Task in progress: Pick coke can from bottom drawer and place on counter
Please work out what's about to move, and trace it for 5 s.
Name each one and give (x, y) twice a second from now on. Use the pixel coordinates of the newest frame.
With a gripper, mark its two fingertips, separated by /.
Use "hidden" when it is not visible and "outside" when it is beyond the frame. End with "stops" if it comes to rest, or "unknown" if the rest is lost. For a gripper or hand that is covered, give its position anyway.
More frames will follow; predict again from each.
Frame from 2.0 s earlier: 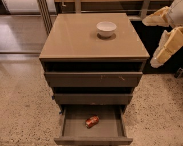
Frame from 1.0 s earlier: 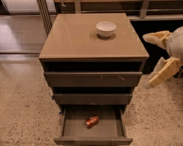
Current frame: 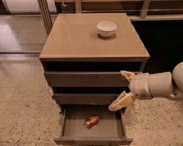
robot gripper: (120, 72)/(110, 109) (117, 79)/(106, 114) (115, 86)/(103, 119) (111, 95)/(99, 126) (110, 98)/(98, 129) (109, 101)/(97, 131) (107, 107)/(96, 134) (105, 110)/(94, 135) (103, 111)/(93, 132) (103, 112)/(94, 131) (103, 112)/(94, 133)

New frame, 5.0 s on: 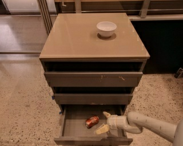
robot gripper: (103, 112)/(94, 133) (100, 113)/(94, 134) (97, 113)/(93, 136) (96, 114)/(93, 136) (96, 113)/(95, 135) (98, 110)/(96, 131) (99, 109)/(96, 130) (97, 110)/(94, 131) (96, 112)/(92, 131) (94, 112)/(91, 131) (93, 113)/(90, 130)

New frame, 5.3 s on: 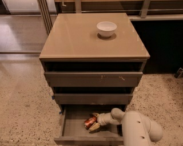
red coke can: (90, 122) (89, 123) (88, 124) (88, 125) (90, 122) (92, 114) (98, 104) (99, 106) (100, 107) (100, 102) (102, 97)
robot gripper: (93, 113)/(89, 130) (91, 115)/(88, 128) (90, 117)/(88, 125) (90, 119)/(88, 127) (91, 116)/(89, 124) (95, 108)/(92, 116) (102, 99)/(97, 108) (102, 100)/(98, 109) (103, 102)/(98, 111) (104, 97)/(99, 106) (107, 91)/(101, 102)

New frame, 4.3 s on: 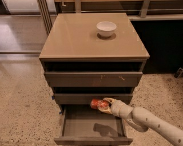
red coke can: (100, 104) (102, 99) (104, 92) (104, 87) (104, 83) (94, 69) (85, 55) (82, 32) (85, 15) (90, 9) (96, 17)
robot gripper: (103, 99)/(98, 108) (106, 93)/(100, 103) (108, 86)/(102, 97) (109, 81)/(102, 93) (108, 77)/(101, 90) (100, 61)/(92, 78) (91, 46)/(83, 65) (88, 22)/(81, 43) (91, 5)/(83, 25) (98, 1)/(88, 19) (102, 11)/(93, 26)

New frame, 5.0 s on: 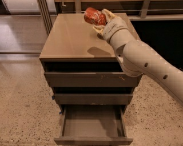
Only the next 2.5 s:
red coke can: (96, 17) (99, 27) (100, 35) (100, 39) (101, 39) (101, 38)
robot gripper: (102, 11)/(93, 26) (105, 22)/(96, 35) (106, 31)/(97, 42) (106, 34)/(98, 45) (107, 34)/(98, 45) (107, 32)/(98, 44)

